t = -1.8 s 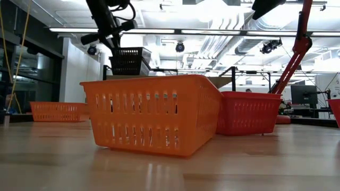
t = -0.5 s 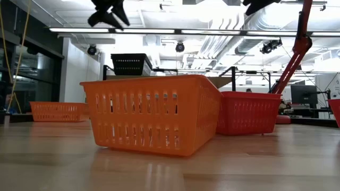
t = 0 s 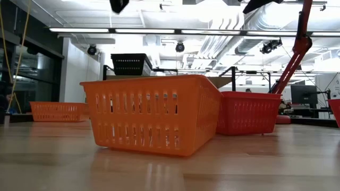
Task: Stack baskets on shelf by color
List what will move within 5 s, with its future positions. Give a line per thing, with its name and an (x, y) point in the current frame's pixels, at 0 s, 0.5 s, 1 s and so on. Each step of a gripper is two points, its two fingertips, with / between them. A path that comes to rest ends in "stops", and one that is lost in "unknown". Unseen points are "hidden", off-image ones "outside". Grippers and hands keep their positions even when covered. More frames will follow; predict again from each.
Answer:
red plastic basket: (243, 113) (243, 113) (243, 113) (243, 113) (243, 113) (243, 113) (234, 54) (195, 10) (205, 40) (211, 62) (210, 66)
orange plastic basket: (152, 114) (152, 114) (152, 114) (152, 114) (152, 114) (152, 114) (100, 114) stops
robot's right gripper: (238, 1)/(243, 12) outside/(248, 12) (272, 18)/(262, 37) (228, 46)/(220, 54) (201, 91)/(199, 89) (206, 117)/(201, 112) (202, 59)/(202, 60) (188, 1)/(188, 1) (194, 37)/(194, 37) (203, 62)/(203, 62) (201, 64)/(201, 64)

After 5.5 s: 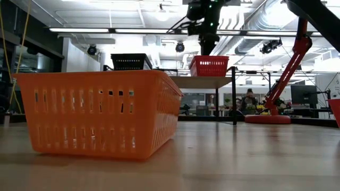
robot's right gripper: (203, 62)/(202, 61) (202, 17)/(201, 24) outside outside outside outside outside outside outside outside (333, 92)/outside

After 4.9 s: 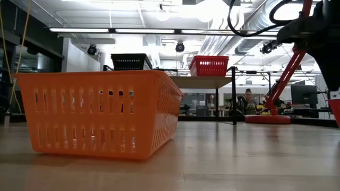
red plastic basket: (337, 112) (337, 112) (327, 102) (233, 27) (210, 21) (209, 38) (208, 54) (209, 56) (209, 55) (209, 56) (210, 63)
robot's right gripper: (335, 92)/outside outside (334, 97)/(336, 97) outside outside (209, 32)/(209, 32) (211, 53)/(211, 53) (213, 51)/(213, 51) (211, 50)/(211, 50) (210, 49)/(209, 49) (216, 32)/(214, 36)

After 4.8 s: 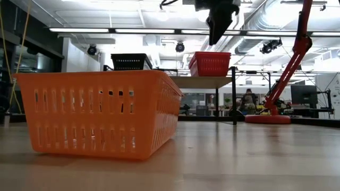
orange plastic basket: (100, 114) (100, 114) (100, 114) (100, 114) (100, 114) (100, 114) (101, 114) (108, 114) (120, 105) (140, 83) (160, 62)
robot's right gripper: (212, 45)/(210, 46) (209, 42)/(209, 42) (198, 56)/(198, 56) (195, 55)/(195, 55) (200, 15)/(200, 16) outside/(254, 24) (178, 61)/(203, 82) (167, 95)/(193, 112) (182, 105)/(184, 106) (175, 27)/(175, 27) (183, 45)/(183, 45)

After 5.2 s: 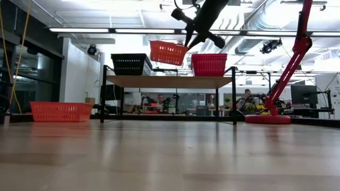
orange plastic basket: (168, 53) (170, 58) (171, 79) (166, 115) (166, 115) (166, 115) (167, 113) (166, 75) (166, 38) (169, 61) (168, 66)
robot's left gripper: outside outside outside outside outside (171, 62)/(171, 58) (164, 114)/(166, 119) (172, 67)/(172, 67) (167, 27)/(167, 27) (172, 53)/(172, 53) (170, 64)/(170, 64)
robot's right gripper: (184, 50)/(184, 50) (185, 52)/(185, 53) (180, 46)/(187, 51) (180, 21)/(186, 28) (215, 14)/(220, 20) (254, 25)/(258, 32) (253, 27)/(257, 36) (251, 25)/(254, 34) (248, 24)/(252, 33) (248, 24)/(252, 33) (245, 20)/(250, 30)

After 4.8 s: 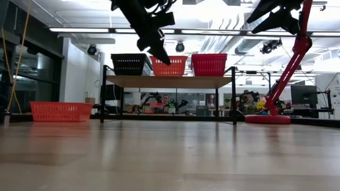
orange plastic basket: (61, 111) (61, 111) (61, 111) (61, 111) (61, 111) (61, 111) (61, 111) (61, 111) (58, 112) (46, 111) (46, 111)
robot's left gripper: (169, 63)/(169, 63) (170, 61)/(170, 62) (170, 59)/(170, 62) (166, 13)/(167, 8) (114, 15)/(117, 9) (77, 73)/(79, 73) (79, 92)/(79, 92) (78, 105)/(78, 105) (77, 107)/(77, 107) (62, 84)/(62, 84) (83, 75)/(83, 75)

